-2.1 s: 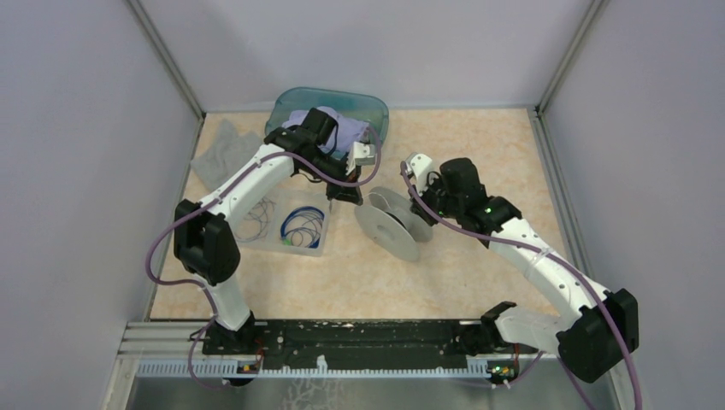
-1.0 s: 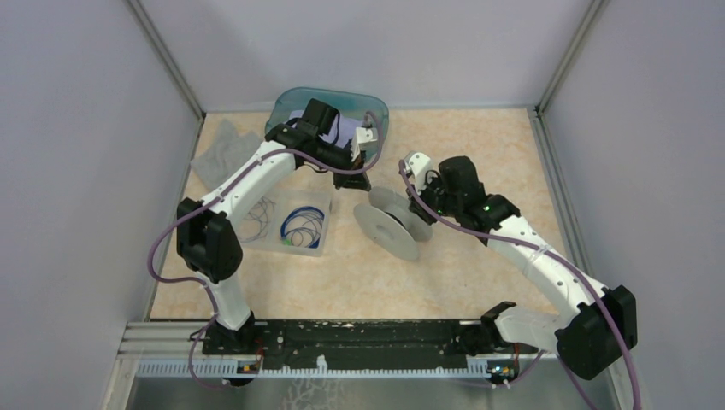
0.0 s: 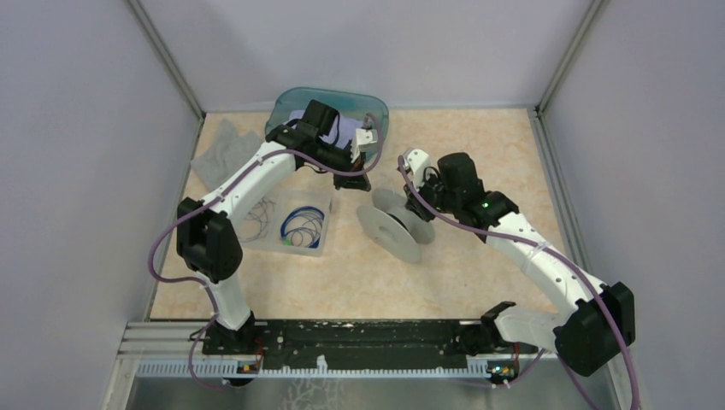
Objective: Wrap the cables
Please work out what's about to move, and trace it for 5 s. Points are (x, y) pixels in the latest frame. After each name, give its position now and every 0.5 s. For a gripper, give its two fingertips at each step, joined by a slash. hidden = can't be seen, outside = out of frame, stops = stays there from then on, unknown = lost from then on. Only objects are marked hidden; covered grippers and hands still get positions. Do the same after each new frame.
robot's left gripper: (370, 188)/(370, 188) (371, 187)/(371, 187) (370, 187)/(370, 187) (370, 186)/(370, 186) (370, 188)/(370, 188) (369, 189)/(369, 189) (366, 195)/(366, 195) (364, 197)/(364, 197) stops
robot's right gripper: (407, 205)/(409, 203) (406, 204)/(408, 202) (403, 207)/(407, 202) (394, 210)/(401, 201) (390, 200)/(393, 197) (394, 197)/(395, 196) stops

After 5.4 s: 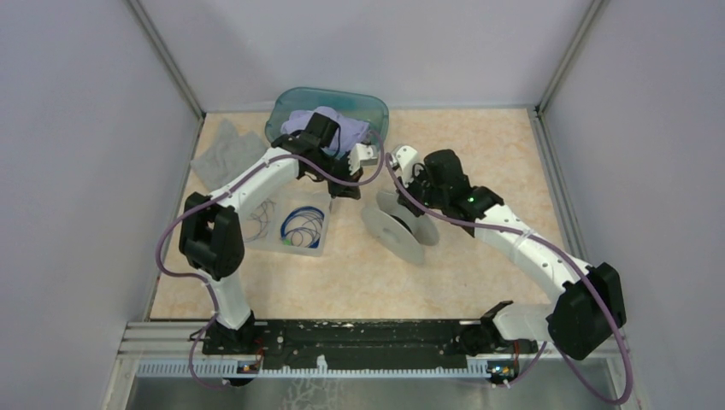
grey plastic spool: (400, 228) (407, 218) (415, 198) (419, 181) (420, 181) (422, 181) (423, 180) (423, 175) (422, 171) (414, 151) (412, 137)
thin white cable: (364, 193) (365, 189) (358, 168) (356, 154) (356, 158) (356, 164) (357, 167) (359, 167) (359, 165) (361, 159) (375, 166)
robot's left gripper: (360, 196)/(360, 196) (362, 182)/(365, 196) (345, 143)/(352, 170) (336, 164)/(343, 190) (347, 176)/(350, 195) (345, 181)/(345, 206) (349, 191)/(348, 215) (357, 200)/(357, 212) (354, 201)/(354, 201) (356, 206)/(356, 206) (376, 209)/(376, 209)
robot's right gripper: (400, 199)/(400, 198) (408, 193)/(409, 192) (418, 166)/(419, 165) (422, 151)/(423, 150) (424, 150)/(425, 149) (425, 150)/(426, 149) (426, 149)/(427, 148) (429, 143)/(430, 142) (429, 140)/(430, 139) (427, 117)/(428, 116) (428, 107)/(429, 107)

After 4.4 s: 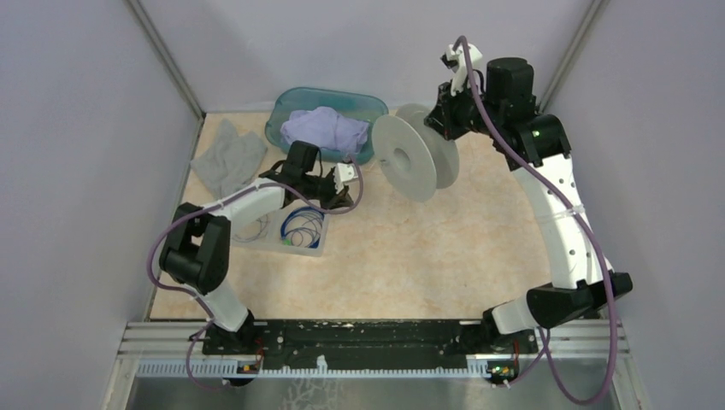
grey plastic spool: (415, 153) (411, 136) (415, 144) (421, 159) (425, 181) (422, 191) (417, 197) (415, 198) (416, 198) stops
thin white cable: (359, 159) (371, 164) (394, 176) (404, 176) (405, 178) (398, 174) (387, 173) (374, 171) (370, 176) (370, 178) (367, 172)
robot's left gripper: (354, 204)/(354, 204) (372, 210)/(372, 210) (406, 212)/(406, 212) (411, 193)/(411, 193) (406, 183)/(406, 183) (398, 169)/(398, 169) (385, 167)/(385, 167) (365, 161)/(369, 168) (353, 168)/(362, 182) (353, 182)/(364, 199) (366, 192)/(366, 192)
robot's right gripper: (427, 119)/(428, 119) (428, 105)/(429, 105) (431, 118)/(432, 118) (435, 136)/(436, 135) (433, 154)/(434, 154) (428, 165)/(429, 164) (423, 169)/(424, 169) (420, 170)/(421, 169) (425, 168)/(426, 167) (424, 163)/(425, 162) (425, 162)/(425, 161)

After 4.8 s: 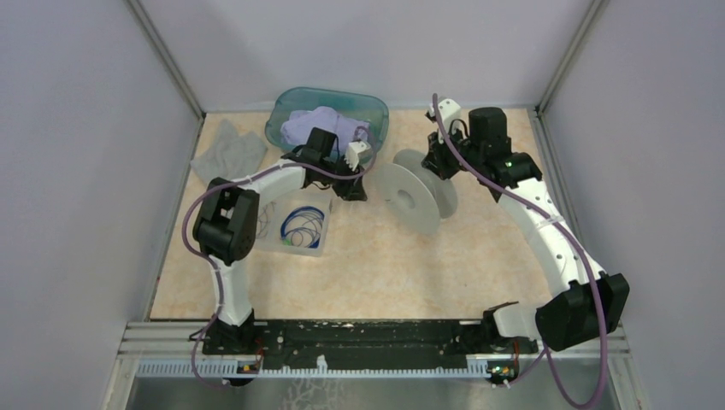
grey plastic spool: (417, 191) (421, 198) (427, 206) (426, 209) (424, 213) (419, 213) (393, 214) (367, 208) (361, 202) (365, 204) (369, 208)
thin white cable: (369, 177) (361, 162) (359, 142) (352, 137) (345, 134) (345, 129) (347, 123) (349, 121) (351, 121) (355, 124) (359, 128)
robot's left gripper: (363, 193)/(367, 198) (347, 163)/(347, 163) (331, 125)/(331, 125) (322, 112)/(322, 112) (323, 113)/(323, 113) (318, 104)/(318, 104) (324, 89)/(324, 89) (328, 93)/(328, 93) (330, 96)/(330, 96) (334, 98)/(334, 98) (339, 100)/(339, 100)
robot's right gripper: (424, 162)/(425, 161) (427, 170)/(428, 170) (433, 178)/(434, 177) (436, 181)/(436, 180) (426, 186)/(427, 185) (431, 180)/(431, 179) (387, 189)/(388, 188) (365, 178)/(366, 177) (355, 170)/(363, 163) (358, 168)/(373, 156) (389, 188)/(403, 174)

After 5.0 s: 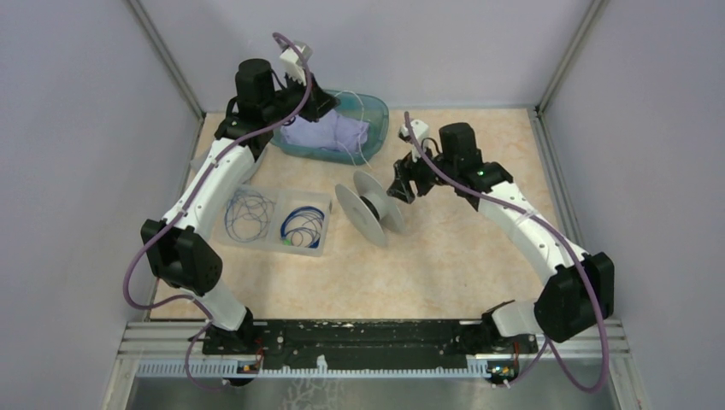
grey plastic spool: (369, 208) (368, 206) (369, 208) (374, 213) (383, 224) (393, 237) (408, 255) (427, 276) (441, 293) stops
thin white cable: (359, 128) (359, 128) (360, 129) (364, 131) (368, 133) (369, 134) (363, 135) (363, 143) (364, 164) (365, 178) (371, 186)
robot's left gripper: (339, 100)/(339, 100) (339, 99)/(339, 99) (340, 100)/(340, 100) (347, 104)/(347, 104) (353, 105)/(353, 105) (355, 105)/(355, 105) (340, 113)/(340, 113) (337, 141)/(337, 141) (331, 144)/(337, 169) (366, 147)/(363, 181) (389, 186)/(384, 204)
robot's right gripper: (388, 191)/(402, 177) (377, 202)/(387, 192) (379, 201)/(395, 183) (401, 166)/(419, 154) (385, 175)/(398, 161) (371, 185)/(376, 177) (393, 179)/(393, 179) (405, 194)/(405, 194) (399, 203)/(399, 203) (387, 208)/(387, 208) (386, 210)/(386, 209)

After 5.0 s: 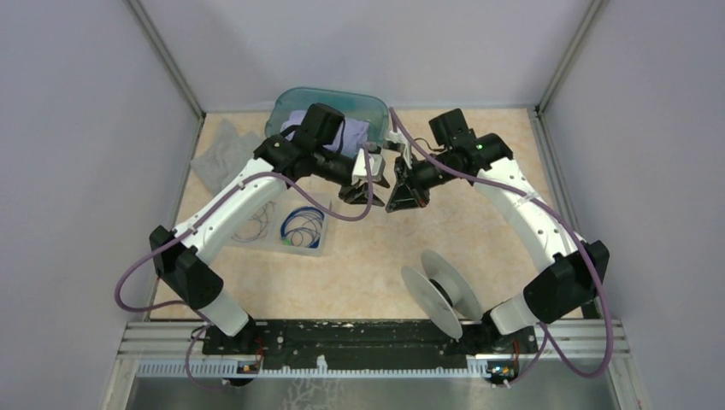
grey plastic spool: (442, 294) (442, 294) (442, 295) (443, 295) (441, 289) (424, 256) (408, 226) (402, 209) (397, 203) stops
thin white cable: (372, 187) (373, 187) (361, 184) (355, 178) (354, 169) (355, 140) (356, 116) (356, 124) (354, 140) (352, 155) (353, 162)
robot's left gripper: (390, 188)/(385, 204) (389, 199)/(389, 199) (376, 201)/(376, 201) (372, 195)/(372, 195) (362, 184)/(362, 184) (350, 156)/(350, 156) (343, 114)/(343, 114) (339, 119)/(339, 119) (339, 160)/(339, 160) (341, 171)/(341, 171) (346, 182)/(346, 182)
robot's right gripper: (386, 210)/(386, 209) (388, 207)/(388, 206) (405, 211)/(415, 193) (438, 258)/(448, 236) (446, 267)/(449, 257) (438, 233)/(438, 232) (415, 198)/(416, 198) (410, 173)/(411, 172) (403, 178)/(404, 178) stops

